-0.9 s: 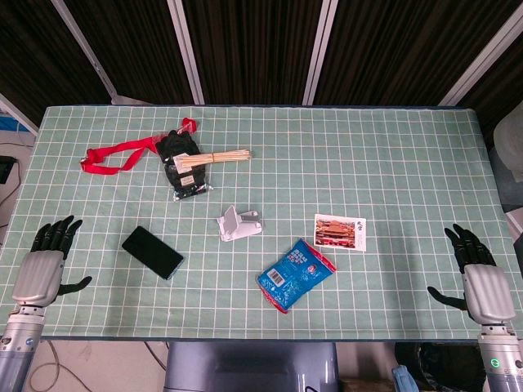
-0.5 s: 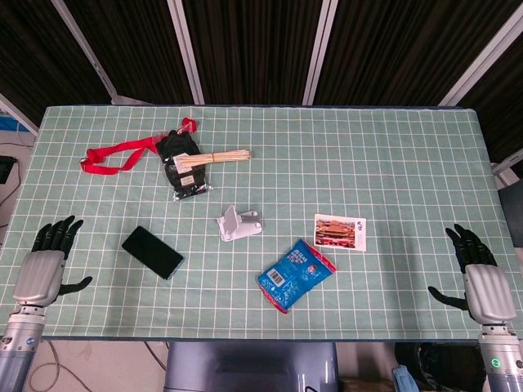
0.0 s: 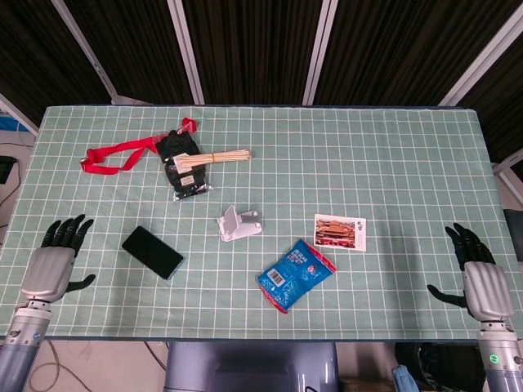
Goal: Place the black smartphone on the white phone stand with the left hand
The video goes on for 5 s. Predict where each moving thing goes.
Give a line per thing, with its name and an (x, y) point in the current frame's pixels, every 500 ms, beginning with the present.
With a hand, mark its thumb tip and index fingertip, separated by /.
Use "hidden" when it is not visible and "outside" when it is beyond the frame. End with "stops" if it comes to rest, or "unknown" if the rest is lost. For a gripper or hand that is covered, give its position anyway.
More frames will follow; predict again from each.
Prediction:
black smartphone: (153, 252) (153, 252) (153, 252) (153, 252) (153, 252) (153, 252) (154, 254) (155, 248) (162, 231) (185, 219) (218, 211)
left robot hand: (95, 276)/(93, 219) (115, 267)/(132, 217) (133, 268)/(156, 227) (143, 270)/(166, 234) (147, 270)/(169, 238) (149, 269)/(170, 240) (150, 269)/(169, 242) (152, 265)/(170, 236) (163, 247)/(176, 216) (193, 236)/(196, 202) (224, 228)/(222, 195)

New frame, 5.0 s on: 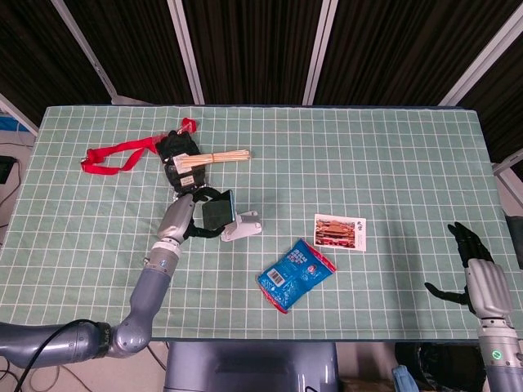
black smartphone: (217, 212) (228, 210) (231, 211) (232, 213) stops
left robot hand: (223, 228)/(221, 195) (235, 225)/(230, 197) (239, 227)/(234, 198) (238, 229)/(234, 200) (237, 230)/(234, 201) (237, 231)/(234, 203) (236, 232)/(231, 203) (233, 232)/(225, 195) (226, 237)/(217, 190) (172, 245)/(168, 192) (89, 278)/(84, 224)

